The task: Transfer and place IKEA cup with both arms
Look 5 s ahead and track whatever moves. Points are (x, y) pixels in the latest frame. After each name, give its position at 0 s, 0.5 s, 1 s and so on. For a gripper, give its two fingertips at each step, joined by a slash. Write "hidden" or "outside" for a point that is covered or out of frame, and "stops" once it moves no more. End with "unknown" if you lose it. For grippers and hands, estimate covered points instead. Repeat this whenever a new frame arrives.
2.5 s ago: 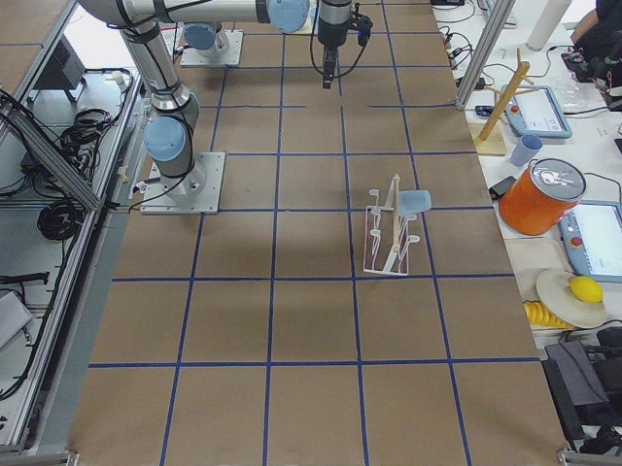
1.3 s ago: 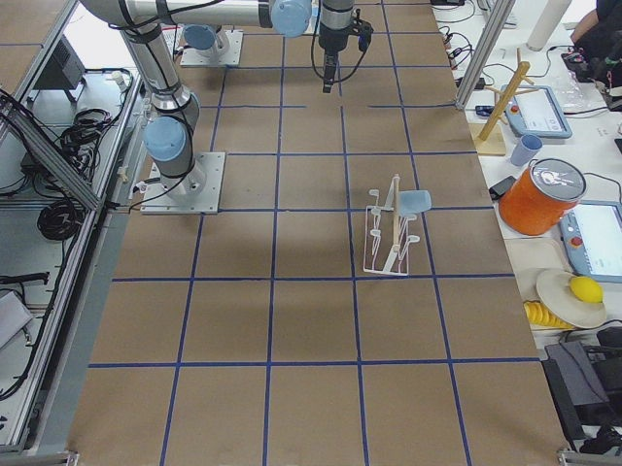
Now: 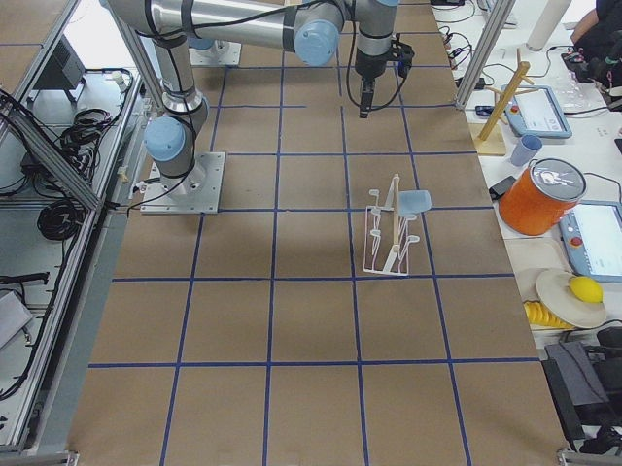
robot's right gripper: (364, 94)/(363, 116) (390, 108)/(391, 131) (409, 130)/(411, 154) (422, 155)/(424, 180) (429, 168)/(430, 192) (428, 179)/(429, 203) (426, 184)/(427, 208) (424, 186)/(425, 210) stops

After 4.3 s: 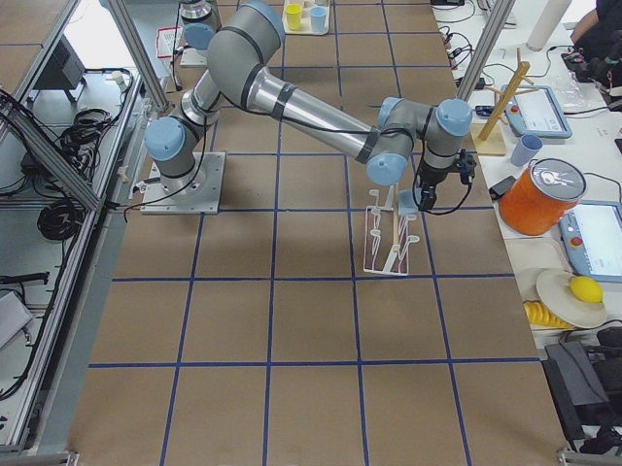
light blue cup: (415, 201) (416, 199) (418, 196) (420, 181) (421, 166) (414, 122) (404, 72) (395, 22) hidden hidden hidden
robot's right gripper: (422, 190)/(422, 209) (424, 190)/(424, 207) (431, 187)/(432, 204) (438, 179)/(440, 196) (439, 158)/(440, 175) (433, 100)/(431, 119) (425, 37)/(421, 57) (417, 5)/(410, 25) outside/(393, 5) outside outside

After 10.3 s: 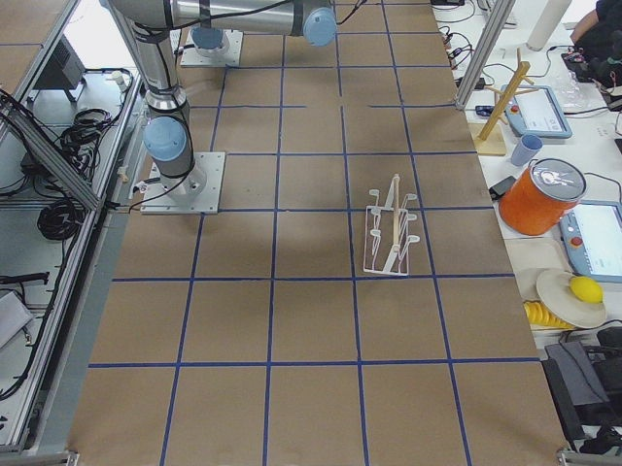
robot's right gripper: outside outside outside outside outside/(377, 10) (393, 13)/(376, 41) (376, 44)/(365, 70) (354, 57)/(348, 79) (333, 69)/(329, 89) (328, 69)/(326, 89) (328, 66)/(326, 87)

